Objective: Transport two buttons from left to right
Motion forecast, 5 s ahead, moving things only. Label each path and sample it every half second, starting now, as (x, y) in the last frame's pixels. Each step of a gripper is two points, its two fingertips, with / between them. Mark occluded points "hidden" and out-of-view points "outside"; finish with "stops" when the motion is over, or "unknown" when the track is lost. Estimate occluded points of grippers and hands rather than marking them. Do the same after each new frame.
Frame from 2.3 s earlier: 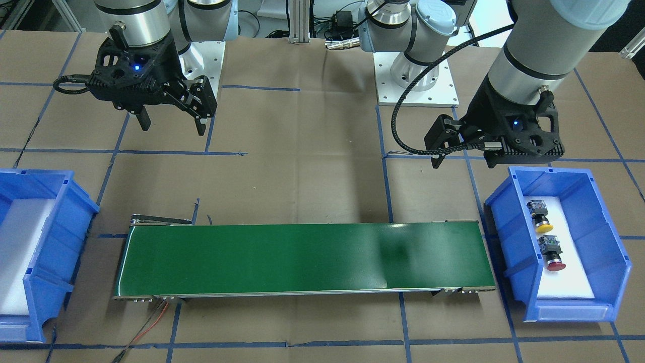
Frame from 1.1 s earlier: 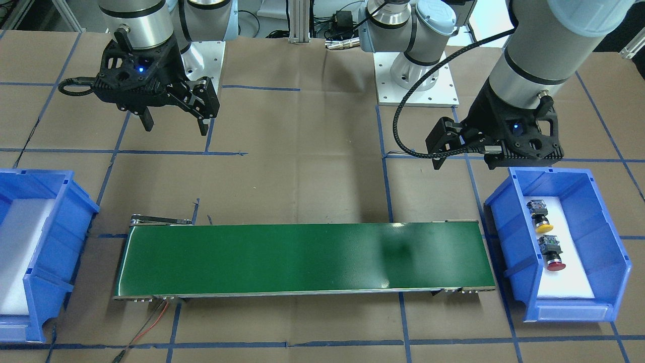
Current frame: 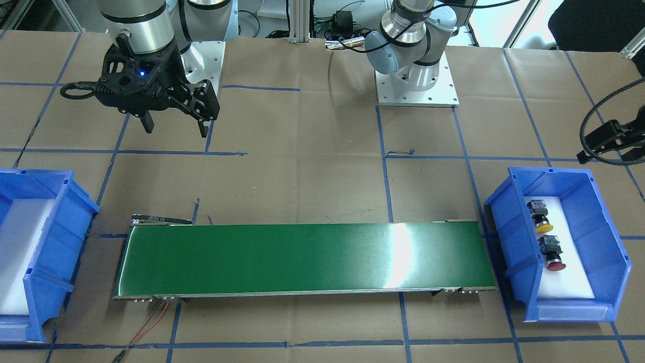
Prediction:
yellow push button: (540, 216) (540, 216) (540, 216) (540, 216) (540, 216) (540, 216) (540, 216) (562, 208) (585, 201) (567, 206) (531, 217)
robot's left gripper: (621, 162)/(580, 161) (615, 163)/(577, 161) (598, 177)/(561, 175) (570, 192)/(536, 190) (560, 203)/(527, 201) (558, 213)/(525, 211) (551, 215)/(522, 214) (542, 217)/(528, 216) (576, 209)/(560, 208) (616, 197)/(599, 196) (563, 220)/(543, 219)

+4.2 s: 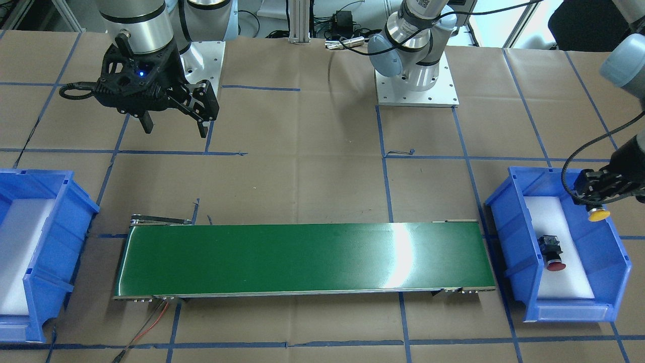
yellow push button: (593, 199) (556, 210) (519, 221) (492, 234) (469, 248) (452, 257) (443, 258) (433, 258) (423, 258) (414, 258) (404, 258)
robot's left gripper: (591, 202)/(575, 201) (613, 203)/(594, 202) (532, 224)/(512, 223) (477, 237)/(458, 237) (462, 252)/(445, 252) (458, 253)/(440, 253) (479, 249)/(438, 248) (514, 227)/(468, 226) (559, 226)/(510, 223) (633, 224)/(587, 220) outside/(604, 219)

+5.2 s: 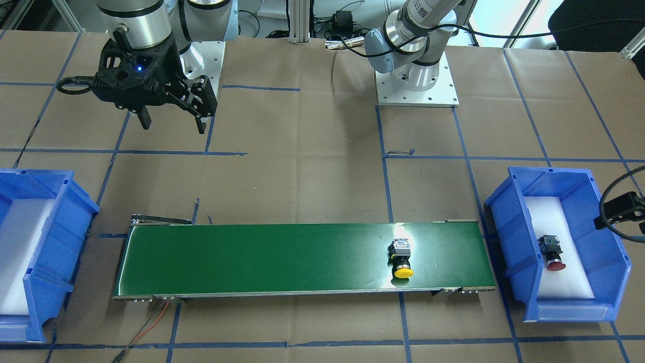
yellow push button: (401, 258) (392, 259) (383, 259) (373, 259) (363, 259) (354, 260) (345, 260) (335, 260) (326, 260) (316, 260) (305, 260)
red push button: (551, 253) (551, 253) (551, 253) (551, 253) (550, 253) (573, 239) (596, 224) (580, 220) (547, 221) (514, 223) (482, 230)
robot's left gripper: (640, 229)/(598, 225) (616, 254)/(575, 250) (590, 260)/(552, 257) (569, 256)/(533, 254) (561, 257)/(538, 256) (571, 256)/(555, 256) (599, 233)/(582, 233) (616, 218)/(600, 218) (579, 225)/(562, 227) (516, 225)/(499, 228) (487, 232)/(470, 234)

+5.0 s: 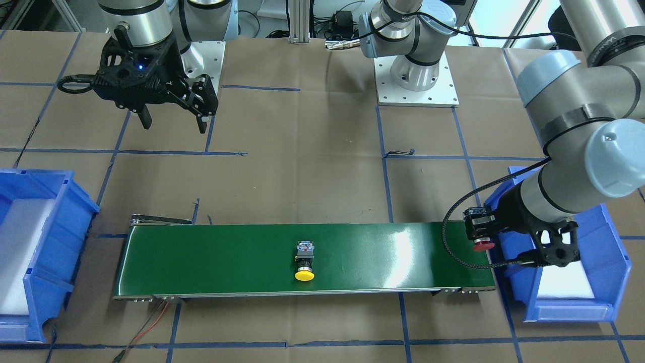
yellow push button: (304, 260) (294, 261) (283, 261) (273, 261) (262, 261) (251, 262) (240, 262) (230, 262) (219, 262) (209, 262) (198, 263)
red push button: (481, 230) (471, 240) (461, 251) (451, 252) (441, 253) (430, 253) (419, 253) (410, 253) (400, 254) (391, 254) (382, 254)
robot's left gripper: (487, 233)/(470, 235) (471, 248)/(455, 251) (469, 252)/(453, 254) (495, 251)/(457, 257) (514, 228)/(471, 234) (495, 201)/(446, 203) (480, 177)/(432, 177) (477, 167)/(431, 167) (475, 161)/(428, 161) stops
robot's right gripper: (201, 131)/(151, 127) (202, 131)/(152, 127) (201, 130)/(151, 126) (201, 130)/(150, 126) (201, 130)/(150, 126) (201, 131)/(151, 127) (202, 131)/(151, 127) (203, 133)/(153, 129) (206, 168)/(157, 165) (200, 227)/(153, 224) (201, 252)/(157, 248)

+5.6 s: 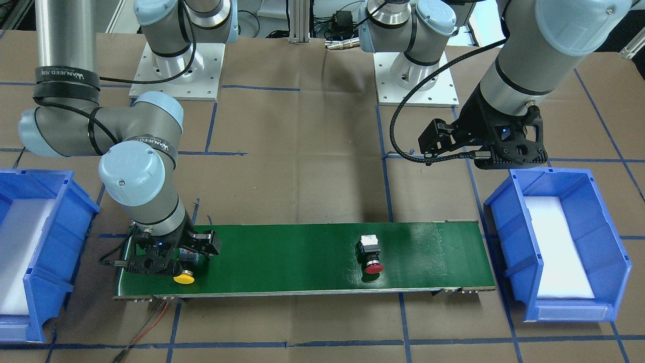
yellow push button: (186, 263) (125, 245) (64, 227) (11, 213) (11, 222) (16, 228) (27, 228) (36, 228) stops
red push button: (371, 254) (361, 254) (350, 255) (340, 255) (331, 255) (322, 255) (312, 256) (302, 256) (292, 256) (282, 256) (271, 256)
robot's right gripper: (208, 257)/(168, 253) (191, 260)/(171, 258) (140, 242)/(120, 239) (21, 210)/outside (0, 220)/outside (36, 226)/(18, 227) (48, 223)/(31, 224) (50, 222)/(20, 223) (12, 222)/outside outside (70, 191)/(21, 182)

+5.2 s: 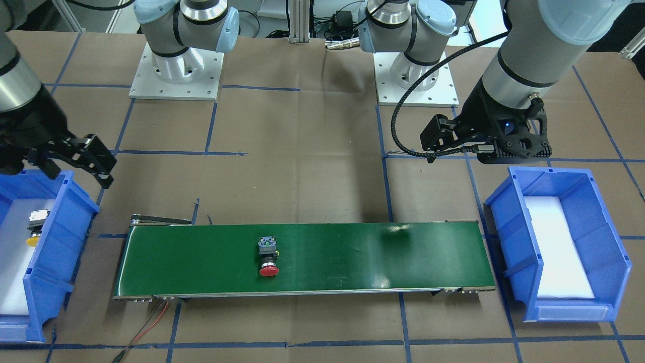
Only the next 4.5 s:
red push button: (268, 256) (258, 256) (247, 257) (236, 257) (224, 257) (212, 257) (201, 257) (188, 257) (156, 257) (103, 258)
robot's right gripper: (106, 185)/(57, 177) (152, 182)/(103, 174) (159, 194)/(112, 188) (171, 207)/(126, 201) (192, 219)/(148, 215) (206, 235)/(163, 233) (211, 250)/(170, 248) (210, 254)/(175, 253) (179, 254)/(160, 253) (56, 250)/(32, 248)

